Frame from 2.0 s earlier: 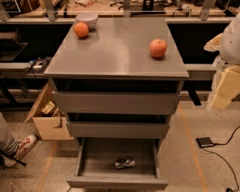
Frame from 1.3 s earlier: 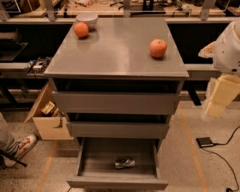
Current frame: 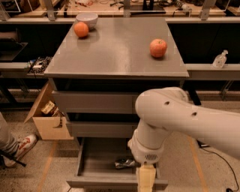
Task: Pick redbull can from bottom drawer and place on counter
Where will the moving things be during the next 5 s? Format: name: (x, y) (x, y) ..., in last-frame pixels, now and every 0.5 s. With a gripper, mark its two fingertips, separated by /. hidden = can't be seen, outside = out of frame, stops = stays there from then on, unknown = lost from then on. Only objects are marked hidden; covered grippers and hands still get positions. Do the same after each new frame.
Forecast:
robot gripper: (145, 190)/(129, 144) (139, 190)/(124, 155) (133, 190)/(120, 155) (126, 190)/(117, 150) (121, 186)/(116, 146) (119, 180)/(115, 144) (119, 178)/(116, 143) (119, 172)/(118, 137) (120, 167)/(120, 134) (121, 169)/(122, 139) (121, 171)/(123, 143)

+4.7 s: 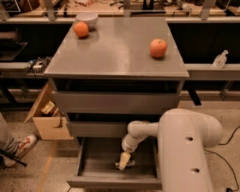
robot gripper: (121, 169)/(123, 140) (120, 172)/(123, 144) (120, 174)/(122, 145) (118, 174)/(119, 146) (118, 174)/(118, 147) (118, 174)/(118, 148) (119, 175)/(117, 149) (119, 175)/(118, 150) (118, 176)/(118, 152) (117, 176)/(117, 154) (115, 173)/(117, 157)

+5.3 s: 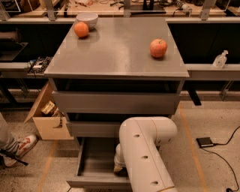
silver and blue Red Bull can: hidden hidden (125, 161) (129, 161) (130, 162) (132, 162) (137, 162) (142, 163) (145, 162) (151, 157) (159, 152)
robot gripper: (115, 172)/(116, 158) (115, 170)/(116, 157) (115, 168)/(116, 156) (118, 168)/(119, 156) (120, 168)/(121, 155) (123, 167)/(125, 155) (130, 167)/(132, 155) (135, 167)/(137, 156) (138, 165)/(141, 154) (144, 159)/(147, 147) (151, 154)/(155, 142)

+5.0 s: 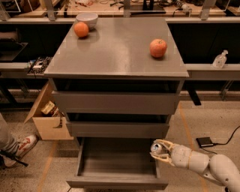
silver and blue Red Bull can: (159, 152) (160, 150) (163, 143) (166, 135) (169, 126) (170, 112) (169, 87) (168, 84) (166, 75) (160, 67) (154, 57)
robot gripper: (151, 154)/(155, 142) (152, 151)/(156, 139) (154, 144)/(158, 132) (157, 135)/(161, 123) (160, 126)/(164, 114) (160, 110)/(164, 97) (158, 85)/(163, 71) (157, 81)/(162, 67) (155, 70)/(160, 57) (149, 59)/(155, 48) (144, 48)/(150, 39)

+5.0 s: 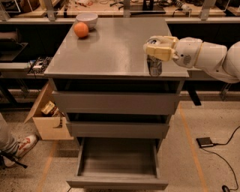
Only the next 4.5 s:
silver and blue Red Bull can: (154, 57) (147, 52) (142, 51) (138, 52) (134, 52) (133, 53) stops
robot gripper: (144, 48)/(150, 39) (138, 42)/(144, 33) (134, 40)/(140, 32) (129, 41)/(136, 33) (126, 41)/(132, 34) (125, 41)/(131, 35) (123, 42)/(130, 35) (122, 44)/(133, 34) (121, 51)/(144, 31) (132, 48)/(158, 26)

